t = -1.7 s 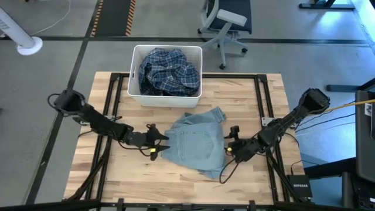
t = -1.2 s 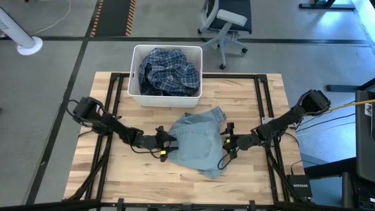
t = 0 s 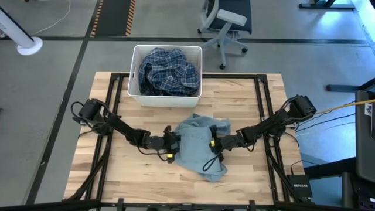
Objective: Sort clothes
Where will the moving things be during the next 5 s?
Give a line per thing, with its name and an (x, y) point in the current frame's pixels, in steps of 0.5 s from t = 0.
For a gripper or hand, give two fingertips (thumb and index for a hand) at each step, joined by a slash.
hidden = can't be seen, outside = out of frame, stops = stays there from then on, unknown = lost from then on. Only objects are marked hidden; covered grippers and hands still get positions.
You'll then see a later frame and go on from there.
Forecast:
light blue jeans: (199, 145) (195, 141) (191, 138) (190, 137) (190, 137) (190, 137) (188, 138) (187, 137) (186, 135) (183, 133) (188, 124)
robot's left gripper: (184, 140)/(186, 148) (178, 138)/(179, 147) (168, 129)/(170, 137) (167, 128)/(169, 136) (170, 129)/(172, 137) (170, 129)/(172, 137) (170, 129)/(173, 137) (171, 128)/(173, 137) (173, 129)/(175, 137) (167, 129)/(169, 138) (156, 121)/(158, 131)
robot's right gripper: (202, 150)/(200, 139) (202, 149)/(200, 138) (201, 137)/(199, 127) (218, 140)/(215, 130) (215, 143)/(210, 139) (208, 142)/(202, 144) (199, 143)/(194, 146) (193, 139)/(188, 141) (190, 135)/(188, 135) (189, 132)/(188, 132) (198, 122)/(198, 121)

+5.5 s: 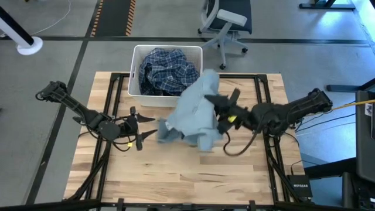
light blue jeans: (193, 114) (191, 85) (183, 69) (179, 77) (181, 90) stops
human hand: outside outside outside outside (171, 195)/(176, 189) (178, 199)/(183, 193) (189, 206)/(194, 200) outside outside outside outside
robot's left gripper: (155, 119)/(157, 129) (155, 119)/(157, 128) (155, 118)/(157, 127) (154, 119)/(157, 128) (154, 119)/(157, 128) (154, 119)/(157, 128) (154, 119)/(157, 128) (154, 118)/(157, 127) (156, 110)/(160, 118) (158, 113)/(161, 121) (164, 120)/(168, 128)
robot's right gripper: (205, 98)/(205, 97) (211, 58)/(213, 57) (194, 14)/(196, 12) (167, 23)/(167, 21) (166, 55)/(166, 54) (165, 67)/(164, 61) (172, 52)/(172, 40) (198, 74)/(194, 63) (215, 95)/(211, 85) (228, 104)/(228, 93) (225, 113)/(225, 104)

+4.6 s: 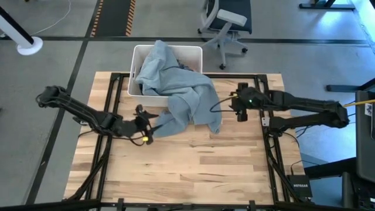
light blue jeans: (179, 91) (179, 91) (178, 90) (176, 90) (175, 89) (175, 89) (173, 89) (172, 90) (171, 90) (169, 91) (169, 95)
robot's left gripper: (160, 115)/(163, 124) (165, 119)/(168, 127) (171, 115)/(175, 122) (176, 118)/(180, 126) (176, 118)/(179, 126) (176, 118)/(179, 126) (177, 118)/(180, 126) (178, 119)/(181, 128) (161, 113)/(165, 120) (175, 112)/(179, 120) (182, 116)/(185, 124)
robot's right gripper: (229, 106)/(229, 95) (224, 113)/(224, 104) (212, 120)/(211, 111) (202, 123)/(201, 112) (200, 121)/(198, 111) (211, 122)/(209, 112) (201, 119)/(200, 109) (190, 121)/(189, 111) (191, 122)/(190, 112) (188, 125)/(187, 115) (186, 131)/(184, 121)

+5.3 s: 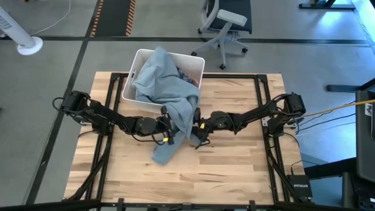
light blue jeans: (168, 97) (168, 98) (166, 97) (166, 93) (164, 83) (163, 69) (160, 80) (161, 82) (163, 83) stops
robot's left gripper: (183, 116)/(185, 124) (185, 115)/(188, 124) (182, 119)/(184, 128) (168, 117)/(170, 127) (156, 113)/(159, 122) (154, 113)/(157, 122) (154, 113)/(157, 122) (154, 113)/(157, 122) (154, 114)/(157, 122) (153, 114)/(156, 122) (148, 121)/(148, 125)
robot's right gripper: (184, 131)/(181, 124) (179, 130)/(177, 126) (179, 125)/(179, 124) (179, 115)/(179, 114) (177, 83)/(177, 82) (177, 49)/(178, 47) (172, 75)/(172, 74) (173, 81)/(173, 73) (179, 72)/(179, 60) (204, 76)/(203, 64) (226, 94)/(227, 82)

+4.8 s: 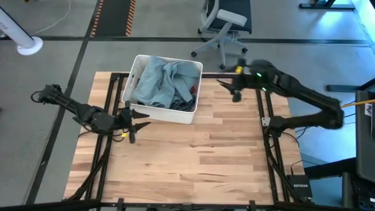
robot's left gripper: (150, 115)/(151, 121) (148, 126)/(148, 128) (148, 132)/(148, 132) (149, 127)/(149, 127) (149, 120)/(149, 120) (145, 118)/(145, 118) stops
robot's right gripper: (219, 84)/(220, 72) (231, 104)/(232, 93) (233, 106)/(233, 106) (232, 104)/(232, 103) (231, 107)/(231, 107) stops

